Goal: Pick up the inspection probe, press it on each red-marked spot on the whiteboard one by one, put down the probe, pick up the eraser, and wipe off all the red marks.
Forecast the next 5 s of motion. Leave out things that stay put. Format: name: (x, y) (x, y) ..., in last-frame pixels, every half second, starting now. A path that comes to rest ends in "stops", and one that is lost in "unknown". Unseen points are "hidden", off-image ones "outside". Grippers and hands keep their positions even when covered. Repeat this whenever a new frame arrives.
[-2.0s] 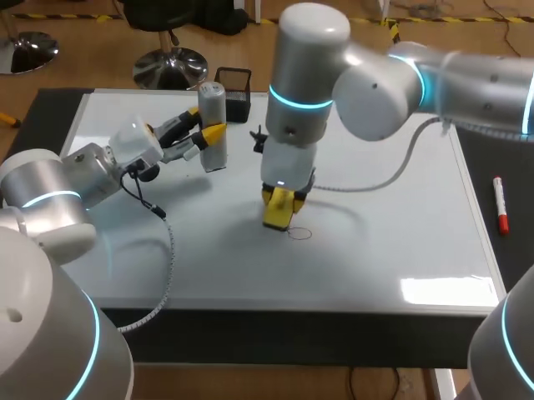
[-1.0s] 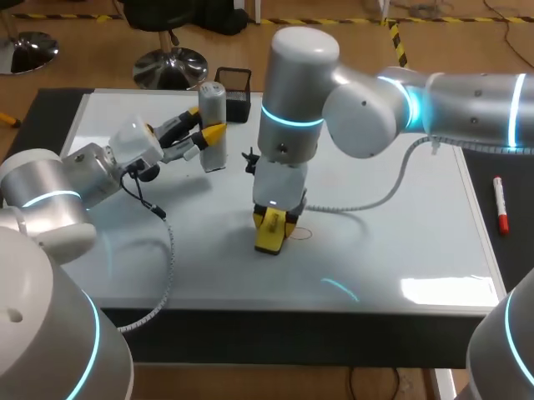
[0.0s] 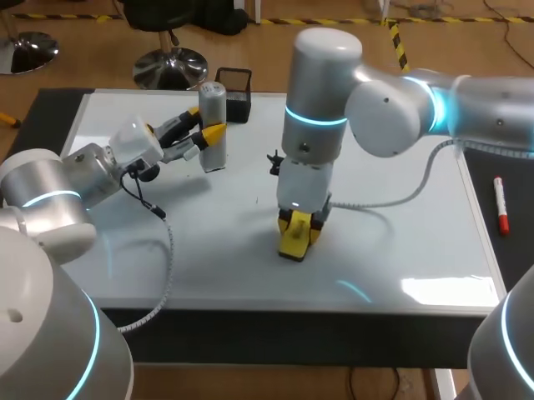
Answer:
yellow whiteboard eraser: (296, 236) (310, 238) (313, 217) (325, 196) (337, 174) (346, 150) (350, 123) (333, 107) (324, 102) (326, 106) (313, 103)
robot's right gripper: (300, 236) (314, 237) (315, 219) (322, 197) (336, 178) (353, 149) (352, 123) (334, 108) (325, 103) (328, 107) (316, 101)

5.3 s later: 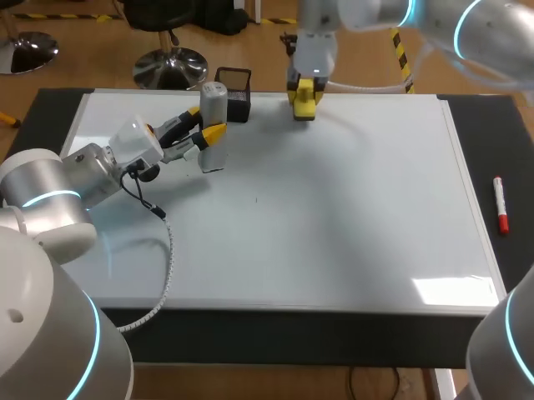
robot's right gripper: (305, 100) (300, 107) (299, 106) (296, 96) (315, 83) (350, 76) (379, 74) (376, 72) (375, 64) (372, 61) (372, 60)

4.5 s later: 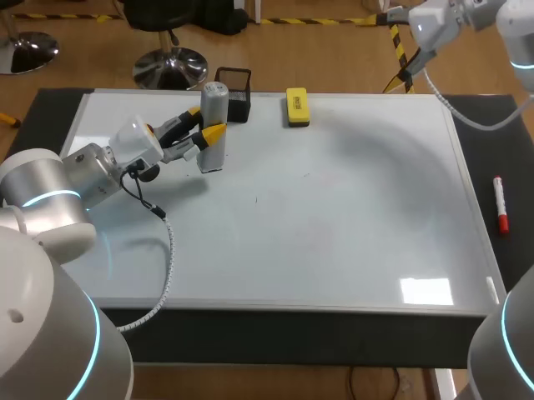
grey cylindrical inspection probe: (213, 127) (212, 124) (217, 93) (226, 66) (229, 55) (229, 44) (232, 34) (234, 41) (237, 52) (238, 59) (237, 64)
robot's left gripper: (212, 116) (211, 113) (216, 81) (226, 50) (229, 49) (229, 34) (230, 22) (232, 28) (235, 40) (240, 47) (238, 53)

